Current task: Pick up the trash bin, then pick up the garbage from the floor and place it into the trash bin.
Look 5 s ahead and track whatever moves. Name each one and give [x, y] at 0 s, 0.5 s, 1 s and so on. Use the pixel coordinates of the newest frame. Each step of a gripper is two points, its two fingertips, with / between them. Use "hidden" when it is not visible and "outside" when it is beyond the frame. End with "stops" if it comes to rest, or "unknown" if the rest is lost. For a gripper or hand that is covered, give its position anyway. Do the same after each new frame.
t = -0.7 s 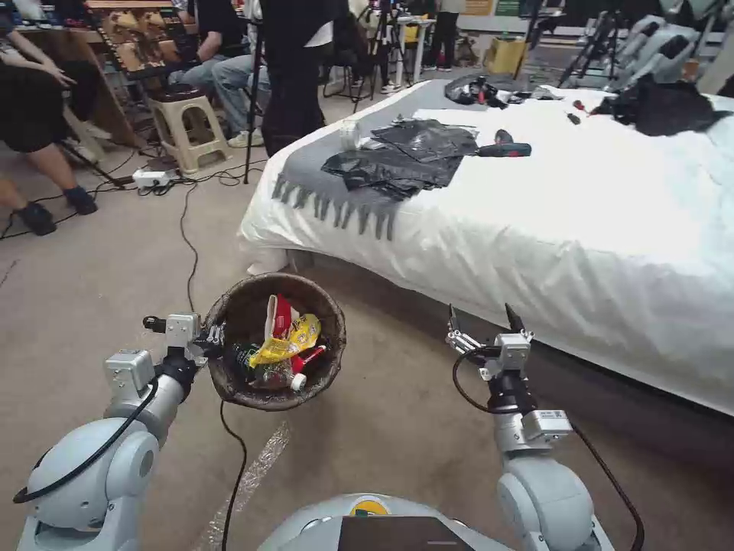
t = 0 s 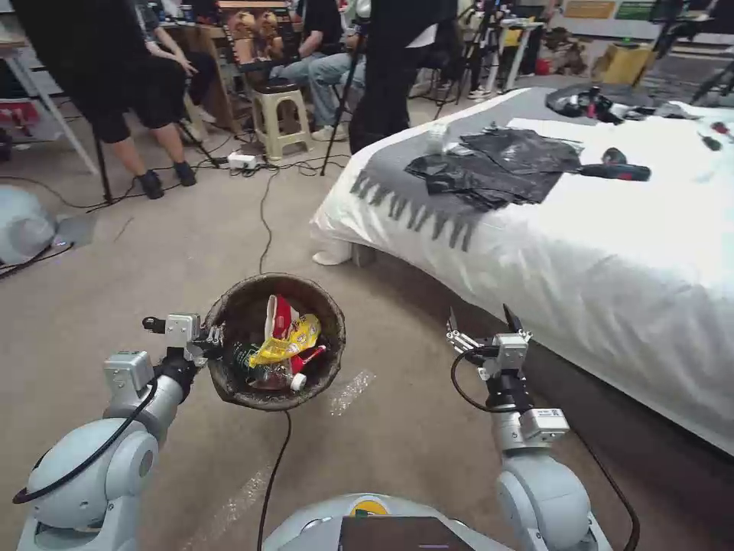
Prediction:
dark brown trash bin: [275, 342] [275, 342] [274, 342] [274, 341] [274, 341] [272, 342] [269, 344] [274, 352] [284, 364] [286, 369] [287, 376]
robot's left gripper: [226, 309]/[227, 309] [225, 309]/[227, 309] [224, 309]/[226, 309] [224, 308]/[226, 308] [224, 308]/[226, 308] [223, 307]/[225, 307] [214, 312]/[216, 312] [230, 316]/[232, 316] [240, 330]/[242, 330] [241, 338]/[242, 338] [245, 348]/[247, 348]
robot's right gripper: [502, 307]/[450, 308] [502, 307]/[450, 307] [502, 306]/[450, 307] [504, 305]/[451, 305] [505, 304]/[453, 304] [507, 302]/[455, 302] [507, 304]/[455, 303] [505, 305]/[454, 304] [495, 303]/[445, 303] [489, 299]/[440, 299] [488, 299]/[439, 299]

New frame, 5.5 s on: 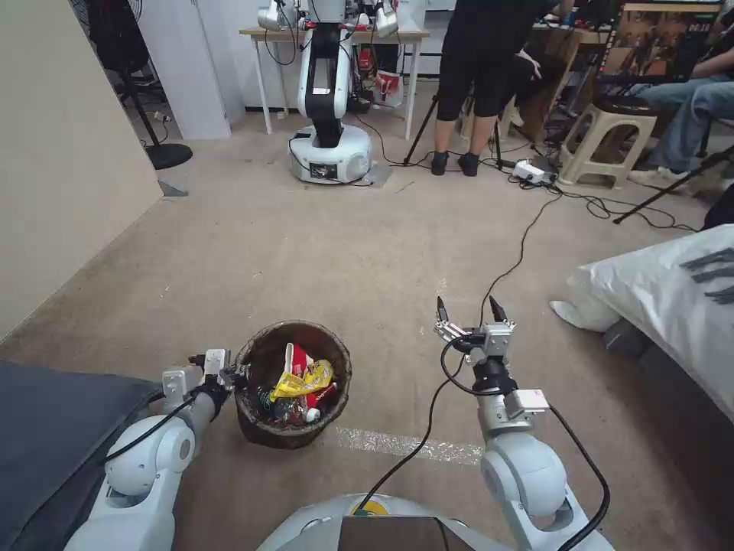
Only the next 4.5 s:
robot's left gripper: [253, 355]/[255, 355] [257, 360]/[258, 359] [259, 364]/[261, 364] [260, 367]/[261, 367] [257, 366]/[266, 365] [244, 361]/[275, 359] [231, 350]/[272, 349] [209, 328]/[255, 326] [162, 307]/[221, 305] [167, 333]/[227, 332]
robot's right gripper: [488, 299]/[440, 299] [490, 299]/[441, 299] [491, 299]/[443, 299] [491, 299]/[443, 299] [490, 299]/[442, 298] [489, 298]/[441, 298] [488, 297]/[440, 297] [489, 300]/[440, 300] [501, 317]/[451, 314] [514, 331]/[462, 327]

